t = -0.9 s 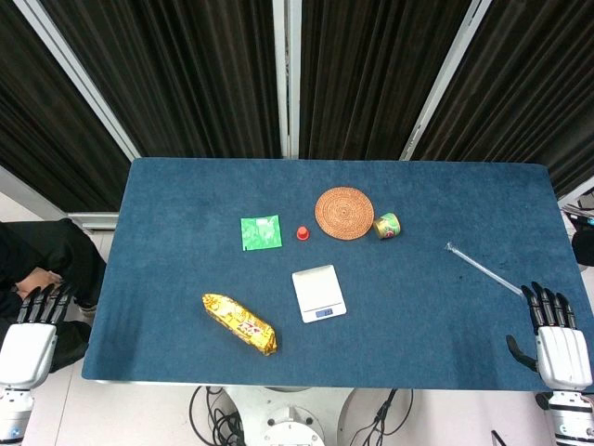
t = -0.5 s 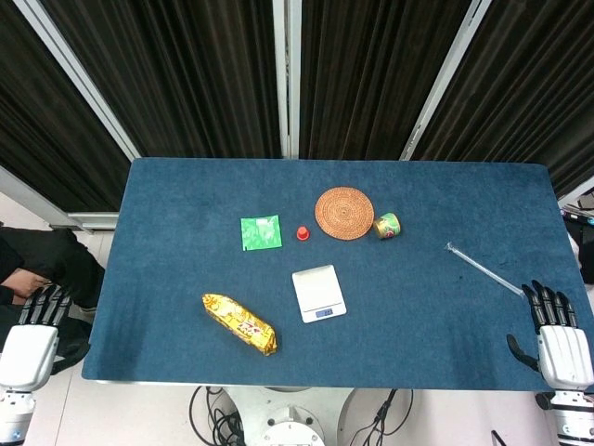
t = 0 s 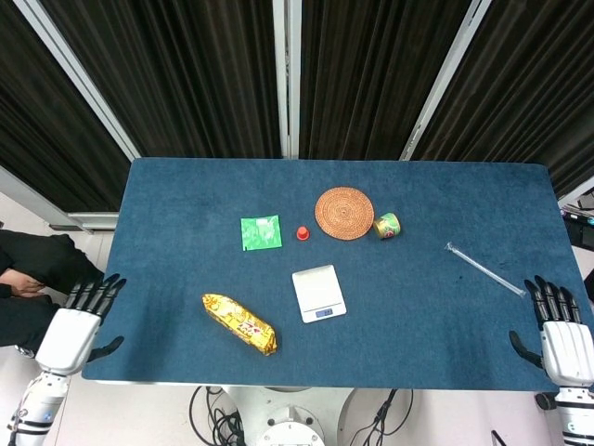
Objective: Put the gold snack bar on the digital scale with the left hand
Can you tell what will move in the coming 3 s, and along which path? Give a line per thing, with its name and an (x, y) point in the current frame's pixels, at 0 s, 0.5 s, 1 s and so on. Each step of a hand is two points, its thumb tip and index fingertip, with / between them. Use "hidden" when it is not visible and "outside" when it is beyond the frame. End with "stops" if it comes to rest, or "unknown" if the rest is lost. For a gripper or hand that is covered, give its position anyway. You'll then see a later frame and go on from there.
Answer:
gold snack bar: (239, 323) (239, 323) (239, 324) (243, 322) (273, 302) (310, 290) (316, 286)
left robot hand: (122, 338)/(125, 280) (197, 346)/(220, 294) (229, 346)/(259, 300) (240, 338)/(260, 314) (272, 318)/(291, 292) (313, 304)/(329, 279) (318, 302)/(338, 277)
right robot hand: (511, 332)/(525, 280) (524, 334)/(541, 282) (528, 336)/(546, 284) (530, 336)/(551, 284) (534, 334)/(556, 283) (541, 333)/(566, 282) (546, 333)/(571, 282)
human hand: (42, 284)/(45, 293) (36, 287)/(34, 295) (36, 290)/(35, 298) (40, 297)/(47, 302) (37, 300)/(46, 311) (51, 301)/(59, 309) (58, 292)/(66, 296)

